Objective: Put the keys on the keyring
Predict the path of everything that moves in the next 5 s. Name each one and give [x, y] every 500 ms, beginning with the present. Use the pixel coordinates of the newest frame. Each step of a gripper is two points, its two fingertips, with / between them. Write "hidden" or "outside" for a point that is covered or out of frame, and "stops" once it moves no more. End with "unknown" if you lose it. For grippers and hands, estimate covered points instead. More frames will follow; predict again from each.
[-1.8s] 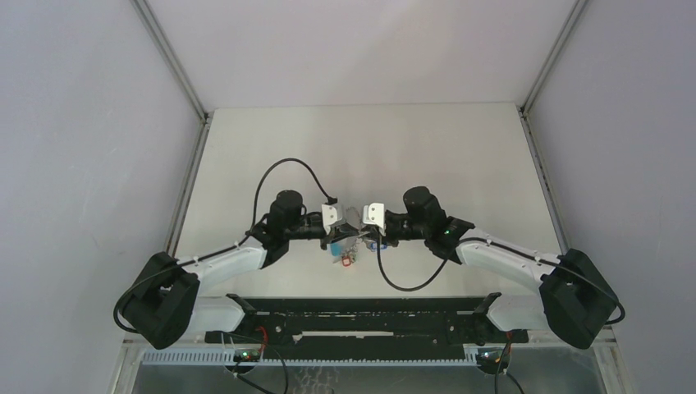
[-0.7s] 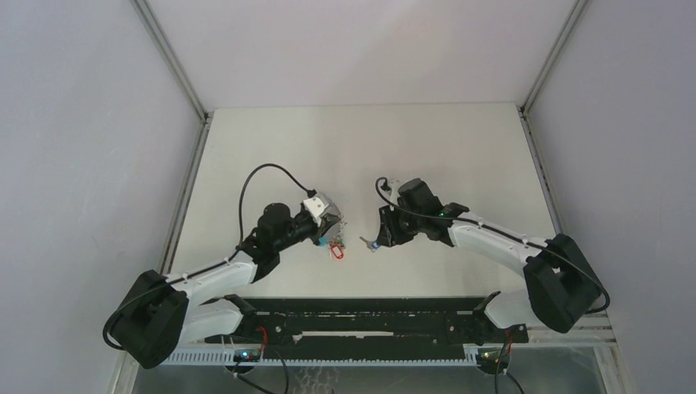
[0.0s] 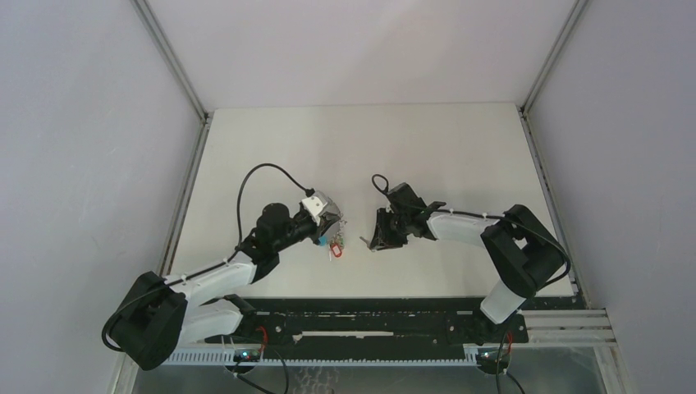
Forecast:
large metal keyring with blue handle and tagged keys: [331, 224] [331, 224] [331, 224] [332, 225] [335, 227] [339, 233] [343, 239] stops
robot's left gripper: [339, 217]/[339, 217] [339, 217]/[339, 217] [339, 217]/[339, 217] [340, 218]/[340, 218] [349, 223]/[349, 223] [354, 235]/[354, 235] [355, 244]/[355, 244] stops
robot's right gripper: [371, 247]/[377, 247] [370, 248]/[375, 248] [372, 248]/[374, 249] [377, 244]/[378, 244] [383, 234]/[384, 233] [379, 236]/[379, 235] [371, 240]/[371, 240] [367, 246]/[367, 246] stops

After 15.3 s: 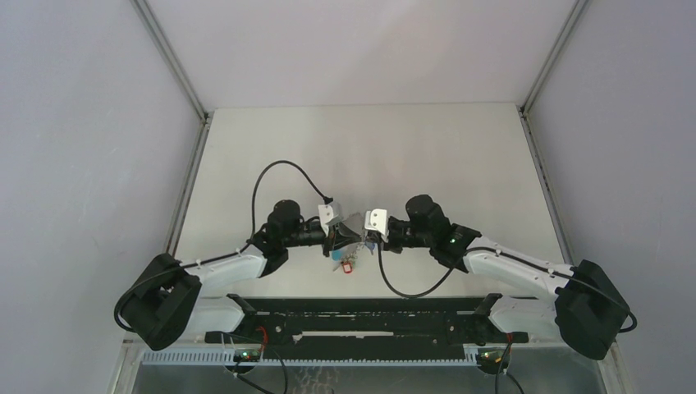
large metal keyring with blue handle and tagged keys: [349, 238] [348, 238] [347, 236] [347, 235] [354, 235] [361, 238] [363, 241] [362, 243] [358, 243] stops
robot's left gripper: [361, 238]/[361, 238] [361, 236]/[361, 236] [360, 234]/[360, 234] [360, 227]/[360, 227] [360, 224]/[360, 224] [361, 228]/[361, 228] [362, 230]/[362, 230] [363, 230]/[363, 230] [363, 229]/[363, 229] [363, 227]/[363, 227] [359, 229]/[361, 233]
robot's right gripper: [365, 239]/[365, 239] [365, 238]/[365, 237] [364, 237]/[364, 236] [364, 232]/[364, 231] [365, 233]/[366, 228] [379, 230]/[380, 220] [369, 229]/[369, 222] [366, 229]/[366, 225] [364, 230]/[364, 226] stops

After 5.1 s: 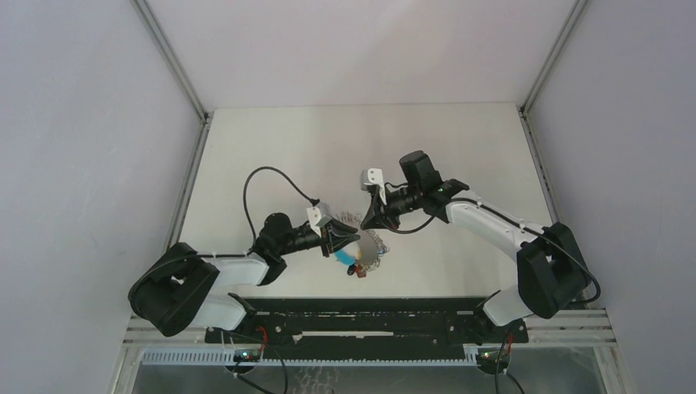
key with blue tag: [383, 249] [383, 249] [383, 249] [383, 249] [383, 249] [382, 248] [382, 247] [379, 244] [370, 237] [367, 229] [367, 227]
robot's left gripper: [358, 231]/[360, 235] [363, 233]/[367, 241] [375, 228]/[380, 236] [378, 241]/[381, 245] [381, 243]/[383, 246] [383, 245]/[384, 247] [383, 249]/[383, 249] [379, 243]/[379, 243] [367, 234]/[367, 234] [362, 224]/[362, 224] [362, 219]/[362, 219]
robot's right gripper: [360, 227]/[360, 227] [382, 237]/[383, 233] [403, 231]/[420, 219] [418, 218]/[438, 212] [418, 218]/[438, 211] [417, 219]/[436, 213] [416, 220]/[436, 214] [409, 224]/[431, 213] [394, 235]/[409, 214] [371, 232]/[380, 214] [364, 226]/[373, 209]

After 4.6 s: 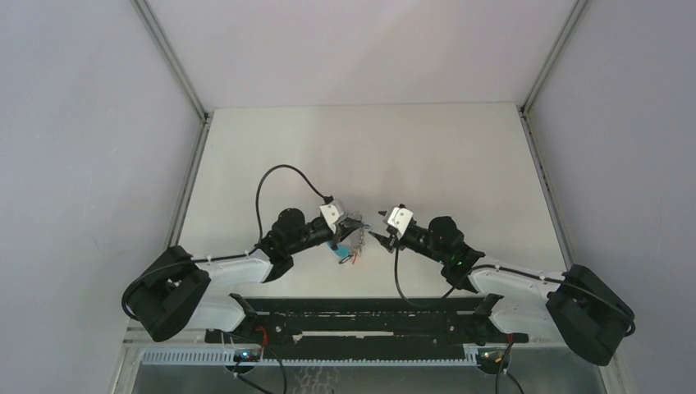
large metal keyring with blue handle and tagged keys: [347, 236] [349, 236] [351, 235] [357, 236] [364, 238] stops
robot's right gripper: [369, 231]/[377, 213] [364, 226]/[373, 209] [364, 226]/[372, 212] [369, 227]/[374, 215] [371, 226]/[371, 225] [368, 228]/[368, 227] [367, 233]/[368, 226] [375, 231]/[376, 218] [369, 235]/[368, 228] stops

